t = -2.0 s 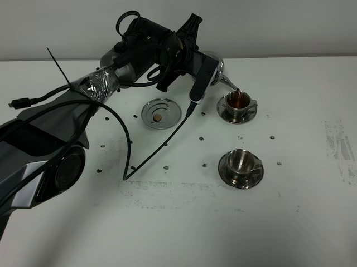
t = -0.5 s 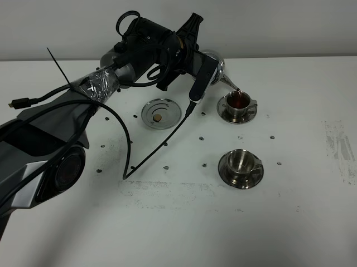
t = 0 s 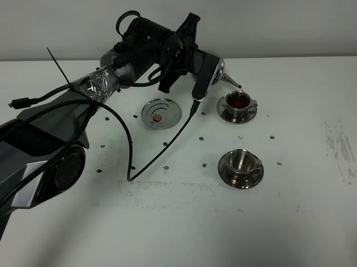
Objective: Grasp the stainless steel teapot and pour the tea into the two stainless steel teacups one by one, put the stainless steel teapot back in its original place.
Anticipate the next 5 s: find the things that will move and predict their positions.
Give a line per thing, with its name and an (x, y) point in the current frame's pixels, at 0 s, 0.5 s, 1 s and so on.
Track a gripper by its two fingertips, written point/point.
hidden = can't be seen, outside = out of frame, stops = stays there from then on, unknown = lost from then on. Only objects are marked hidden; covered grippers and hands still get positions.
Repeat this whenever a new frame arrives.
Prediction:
stainless steel teapot: (205, 68) (203, 60) (182, 76) (181, 93) (179, 107) (176, 118) (177, 120) (186, 106) (195, 102) (199, 107) (204, 109)
black robot gripper: (184, 67)/(186, 62) (178, 67)/(178, 61) (160, 87)/(156, 81) (160, 105)/(155, 100) (160, 121)/(154, 117) (158, 133)/(152, 129) (157, 135)/(152, 131) (162, 114)/(160, 108) (169, 100)/(171, 94) (176, 101)/(179, 95) (182, 102)/(186, 97)

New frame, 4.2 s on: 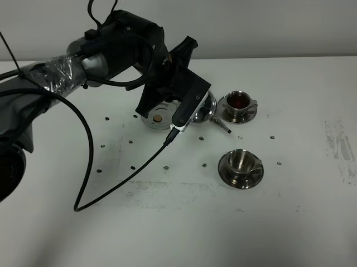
stainless steel teapot: (196, 106) (201, 108) (206, 110) (211, 113) (210, 112) (211, 113) (212, 114) (211, 111) (213, 110) stops
black robot gripper: (172, 100)/(176, 95) (178, 101)/(182, 96) (184, 102)/(188, 97) (190, 103)/(194, 98) (189, 102)/(194, 98) (191, 103)/(196, 98) (193, 103)/(197, 99) (192, 101)/(197, 96) (195, 100)/(199, 96) stops

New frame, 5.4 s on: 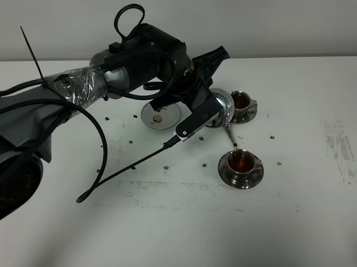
stainless steel teapot: (215, 107) (216, 108) (217, 108) (218, 107) (219, 108) (216, 114) (208, 108) (196, 96) (190, 124) (183, 144) (173, 110)
black robot gripper: (196, 98)/(201, 93) (198, 98)/(202, 94) (199, 98)/(203, 94) (200, 98)/(204, 93) (200, 99)/(204, 95) (192, 111)/(194, 105) (186, 114)/(185, 109) (182, 116)/(176, 112) (176, 144)/(170, 140) (169, 165)/(163, 161) (163, 132)/(157, 130)

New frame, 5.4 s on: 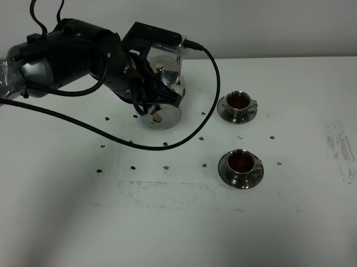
stainless steel teapot: (164, 80) (161, 89) (158, 98) (159, 100) (160, 101) stops
black robot gripper: (158, 104)/(151, 102) (155, 111)/(149, 109) (153, 118)/(147, 116) (153, 119)/(147, 117) (154, 121)/(148, 118) (154, 122)/(148, 119) (155, 122)/(148, 120) (157, 122)/(147, 119) (159, 121)/(145, 117) (160, 119)/(143, 115) (160, 112)/(143, 108)

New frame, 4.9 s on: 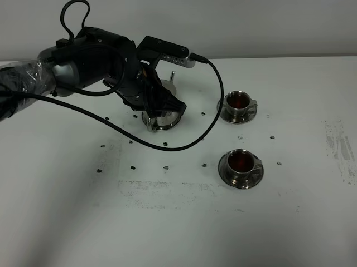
black robot gripper: (161, 114)/(143, 110) (158, 104)/(141, 98) (70, 90)/(51, 85) outside outside outside outside outside outside outside outside

